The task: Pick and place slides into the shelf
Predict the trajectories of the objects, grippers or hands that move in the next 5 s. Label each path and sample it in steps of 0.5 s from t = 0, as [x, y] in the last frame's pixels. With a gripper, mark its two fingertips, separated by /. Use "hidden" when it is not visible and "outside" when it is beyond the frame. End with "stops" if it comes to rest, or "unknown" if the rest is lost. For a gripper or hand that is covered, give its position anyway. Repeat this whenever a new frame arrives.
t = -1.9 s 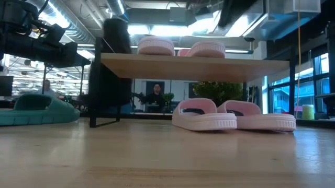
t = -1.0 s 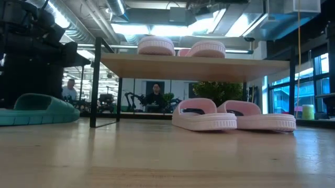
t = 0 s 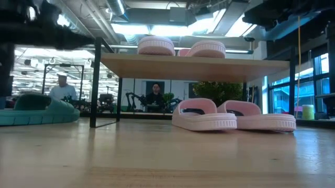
green slide sandal: [36, 111] [36, 111] [36, 111] [36, 111] [36, 111] [36, 111] [34, 111] [33, 110] [28, 106] [35, 82] [53, 48]
robot's left gripper: [96, 44]/[95, 42] outside [98, 17]/[93, 19] [88, 34]/[81, 37] [71, 68]/[65, 72] [53, 81]/[47, 87] [43, 94]/[35, 100] [49, 95]/[44, 103] [45, 102]/[44, 104] [46, 77]/[46, 77] [69, 57]/[69, 57]
robot's right gripper: [244, 13]/[242, 18] [244, 13]/[241, 18] [244, 15]/[242, 20] [246, 21]/[243, 25] [246, 23]/[243, 27] [246, 31]/[243, 34] [244, 34]/[241, 37] [243, 32]/[240, 35] [243, 32]/[240, 35] [243, 32]/[240, 35] [245, 37]/[242, 40]

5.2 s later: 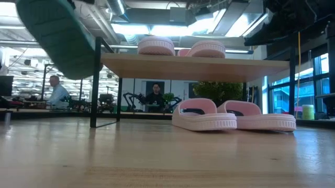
green slide sandal: [60, 34] [103, 22] [147, 10] [179, 3] [165, 19] [150, 34] [146, 41] [147, 42] [144, 44] [139, 89] [136, 123]
robot's left gripper: [72, 48]/[72, 48] [94, 9]/[94, 9] outside outside [147, 33]/[147, 33] [150, 56]/[150, 56] [152, 64]/[153, 64] [151, 64]/[152, 64] [151, 64]/[152, 64] [148, 63]/[154, 63] [132, 17]/outside
robot's right gripper: [247, 40]/[243, 43] [250, 45]/[246, 48] [254, 51]/[250, 54] [257, 55]/[252, 57] stops

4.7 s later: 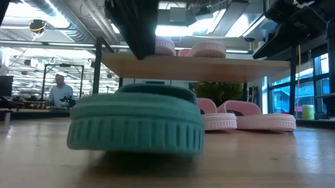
green slide sandal: [136, 119] [136, 125] [136, 125] [140, 124] [153, 121] [156, 118] [156, 115] [156, 114] stops
robot's left gripper: [143, 59]/[149, 56] outside outside [110, 130]/[73, 78] [132, 143]/[127, 145] [165, 133]/[167, 137] [160, 128]/[162, 134] [157, 126]/[159, 133] [174, 59]/[175, 54] outside outside
robot's right gripper: [257, 55]/[253, 57] [257, 55]/[253, 57] [257, 55]/[253, 57] [257, 55]/[253, 58] [257, 55]/[253, 58] [257, 55]/[253, 58] [257, 55]/[253, 58] [252, 41]/[247, 45] [258, 10]/[253, 16] [271, 35]/[267, 38] [270, 61]/[269, 62]

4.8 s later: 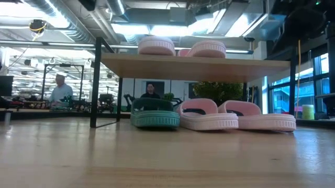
green slide sandal: [155, 113] [151, 113] [146, 113] stops
wooden shelf with black frame: [193, 77] [180, 77] [167, 77] [161, 77] stops
pink slide sandal: [206, 115] [200, 115] [193, 115] [189, 114] stops
pink slide sandal: [256, 117] [248, 117] [239, 117] [234, 116] stops
pink slide sandal: [157, 47] [143, 47] [130, 46] [124, 46] stops
pink slide sandal: [203, 51] [190, 50] [178, 49] [172, 48] stops
robot's right gripper: [272, 53]/[271, 53] [266, 73]/[265, 72] [248, 68]/[247, 69] [241, 65]/[241, 66] [250, 23]/[249, 27] [258, 20]/[255, 25] [252, 24]/[251, 29] [248, 34]/[246, 37] [239, 43]/[237, 46] [241, 37]/[239, 40] [241, 37]/[239, 40]

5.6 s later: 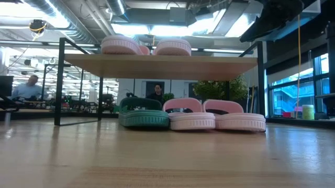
green slide sandal: hidden hidden [0, 78] [41, 70] [56, 75] [72, 80] [87, 85] [84, 95] [81, 106] [81, 111] [81, 111]
robot's left gripper: outside outside outside [61, 93]/[61, 93] [100, 95]/[100, 95] [104, 91]/[104, 91] [93, 92]/[93, 92] [89, 95]/[89, 98] [89, 97]/[89, 100] [91, 92]/[91, 102] [96, 40]/[101, 35]
robot's right gripper: [241, 37]/[239, 40] [242, 38]/[240, 41] [242, 39]/[240, 41] [243, 40]/[241, 43] [247, 44]/[245, 47] stops

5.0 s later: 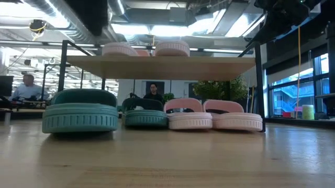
green slide sandal: [81, 111] [81, 111] [79, 112] [75, 113] [83, 112] [87, 111] [87, 111] [87, 111] [88, 111] [92, 111] [95, 110]
robot's left gripper: [96, 40]/[101, 35] [115, 67]/[121, 59] [95, 103]/[98, 107] [63, 109]/[61, 120] [93, 99]/[94, 110] [73, 82]/[71, 88] [64, 93]/[56, 101] [66, 88]/[55, 85] [56, 123]/[45, 128] [66, 129]/[59, 136] [77, 125]/[75, 132]
robot's right gripper: [248, 45]/[245, 47] [250, 47]/[247, 49] [250, 47]/[247, 49] [249, 47]/[247, 49] [249, 47]/[247, 49] [249, 47]/[247, 49] [245, 42]/[243, 45] [242, 38]/[240, 41] stops

